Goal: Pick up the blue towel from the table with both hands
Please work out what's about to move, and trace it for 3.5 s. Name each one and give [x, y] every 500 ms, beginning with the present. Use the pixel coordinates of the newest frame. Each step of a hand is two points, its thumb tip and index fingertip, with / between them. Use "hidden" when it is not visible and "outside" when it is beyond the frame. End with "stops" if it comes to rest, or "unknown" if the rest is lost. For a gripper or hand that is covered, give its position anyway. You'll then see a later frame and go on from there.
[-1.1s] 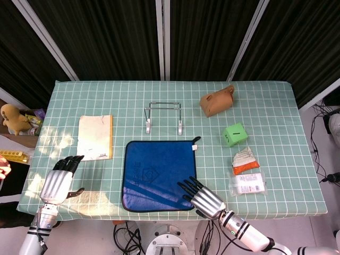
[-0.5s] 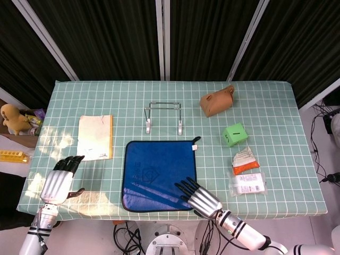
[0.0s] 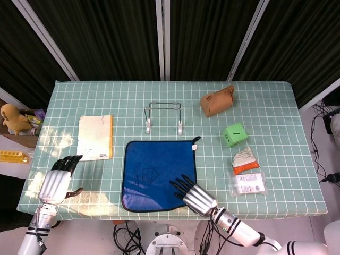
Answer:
blue towel: [159, 176] [159, 175] [158, 173] [154, 166] [152, 158] [152, 156] [154, 147] [159, 119]
left robot hand: [83, 189]/[82, 156] [82, 189]/[82, 155] [88, 189]/[88, 156] [114, 193]/[113, 162] [134, 190]/[131, 163] [122, 181]/[126, 160] [118, 157]/[125, 144] [126, 111]/[130, 103]
right robot hand: [175, 194]/[169, 181] [175, 193]/[167, 178] [174, 185]/[164, 167] [157, 156]/[147, 137] [145, 133]/[136, 113] [155, 131]/[148, 110] [177, 123]/[173, 101] [194, 96]/[197, 72]

